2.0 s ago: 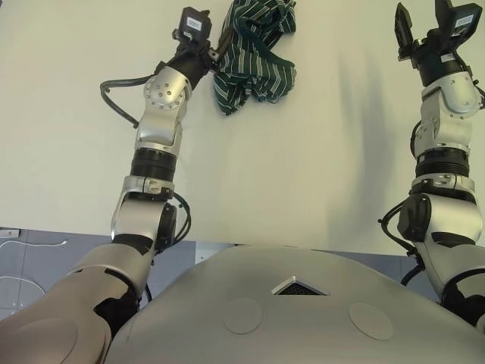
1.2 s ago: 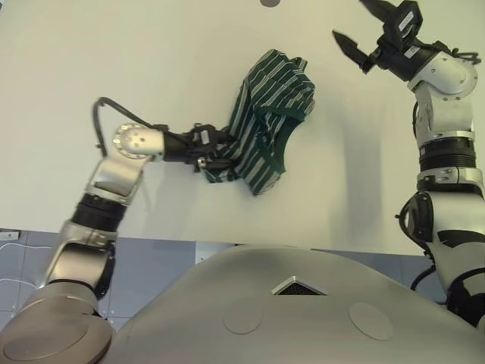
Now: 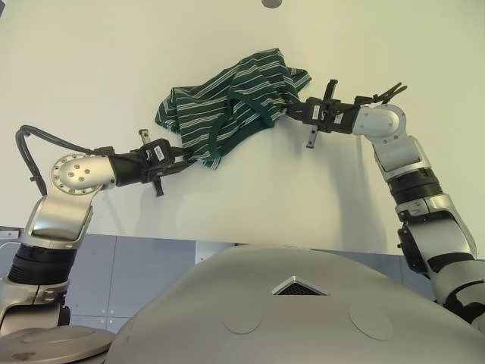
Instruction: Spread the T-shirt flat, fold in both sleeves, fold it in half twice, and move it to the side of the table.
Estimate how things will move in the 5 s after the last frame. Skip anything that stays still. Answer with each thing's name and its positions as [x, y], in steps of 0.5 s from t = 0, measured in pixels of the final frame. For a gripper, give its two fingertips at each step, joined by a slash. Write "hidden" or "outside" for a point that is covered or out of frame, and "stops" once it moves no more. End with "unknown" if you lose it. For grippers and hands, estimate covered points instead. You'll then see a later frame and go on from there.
green striped T-shirt: [232, 105] [245, 67] [259, 30] [268, 19] [264, 114] [267, 137] [271, 145] [276, 154] [280, 162] stops
left gripper: [194, 151]/[196, 159] outside outside outside [213, 215]/[214, 223] [231, 142]/[235, 154] [231, 100]/[236, 116] [216, 92]/[221, 109] [210, 71]/[213, 87] [204, 54]/[209, 59] [186, 85]/[192, 92]
right gripper: [287, 106]/[286, 112] outside outside outside [347, 199]/[346, 208] [319, 137]/[316, 153] [310, 99]/[304, 118] [317, 86]/[309, 105] [323, 76]/[313, 95] stops

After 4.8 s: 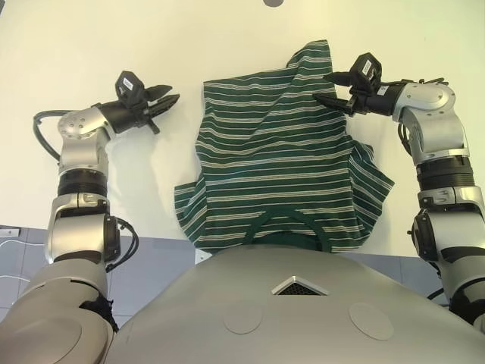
green striped T-shirt: [280, 161] [281, 161] [281, 159] [276, 156] [268, 158] [268, 158] [268, 158] [268, 157] [263, 152] [248, 136] [252, 133]
left gripper: [172, 87]/[180, 95] [206, 81]/[211, 87] [233, 67]/[235, 72] [238, 77]/[238, 82] [205, 85]/[207, 109] [188, 81]/[207, 110] [202, 93]/[218, 123] [203, 94]/[211, 109] [197, 85]/[198, 90] [173, 47]/[175, 54] [197, 41]/[203, 54]
right gripper: [323, 77]/[312, 95] [321, 77]/[311, 95] [321, 76]/[311, 94] [323, 79]/[312, 98] [324, 83]/[314, 102] [323, 82]/[313, 102] [321, 81]/[311, 101] [320, 80]/[310, 100] [317, 80]/[307, 101] [308, 80]/[301, 103] [302, 72]/[293, 93]

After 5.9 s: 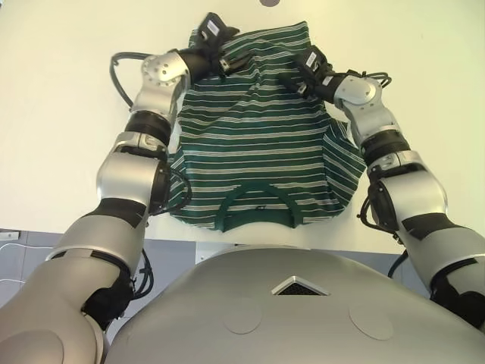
green striped T-shirt: [259, 129] [279, 113] [281, 112] [269, 114] [264, 117] [269, 118] [266, 118] stops
left gripper: [239, 30]/[254, 55] [169, 95]/[186, 108] [170, 131]/[180, 133] [159, 127]/[164, 128] [165, 127]/[173, 131] [201, 125]/[214, 137] [191, 149]/[199, 167] [182, 173]/[184, 197] [181, 180]/[182, 198] [183, 181]/[183, 193] [183, 172]/[183, 178]
right gripper: [292, 58]/[278, 76] [375, 58]/[354, 68] [404, 83]/[381, 88] [401, 127]/[382, 127] [388, 152]/[375, 149] [368, 158]/[358, 157] [349, 162]/[341, 172] [331, 166]/[323, 188] [328, 172]/[323, 194] [329, 179]/[327, 198] [332, 172]/[332, 188]

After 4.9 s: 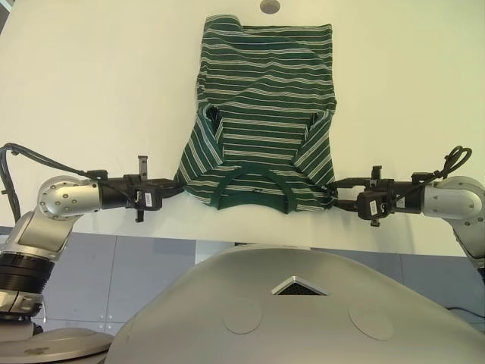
green striped T-shirt: [263, 118] [264, 109] [264, 101] [269, 95] [294, 94] [318, 93] [312, 124] [312, 125] [303, 126] [283, 123] [290, 108]
left gripper: [184, 183]/[184, 189] [178, 128]/[180, 132] [172, 72]/[175, 76] [171, 31]/[177, 36] [189, 48]/[200, 60] [208, 65]/[223, 84] [222, 89]/[232, 110] [252, 142]/[255, 160] [259, 151]/[258, 164] [234, 94]/[234, 101] [213, 40]/[220, 44]
right gripper: [330, 184]/[330, 201] [343, 123]/[339, 137] [357, 62]/[347, 73] [359, 20]/[344, 29] [311, 57]/[300, 70] [264, 94]/[256, 111] [294, 163]/[292, 179] [329, 178]/[328, 191] [347, 163]/[345, 173] [338, 104]/[337, 112] [316, 87]/[314, 96]

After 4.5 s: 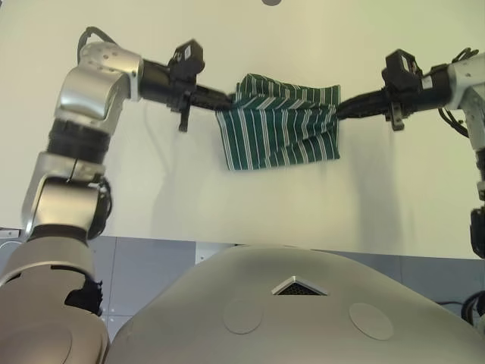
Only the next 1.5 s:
green striped T-shirt: [282, 125] [289, 108] [346, 104] [457, 97]
left gripper: [232, 97]/[232, 104] [219, 44]/[225, 49] [151, 3]/[168, 3] [137, 9]/[154, 8]
right gripper: [338, 107]/[336, 115] [321, 86]/[318, 95] [339, 80]/[330, 88] [459, 50]/[440, 50]

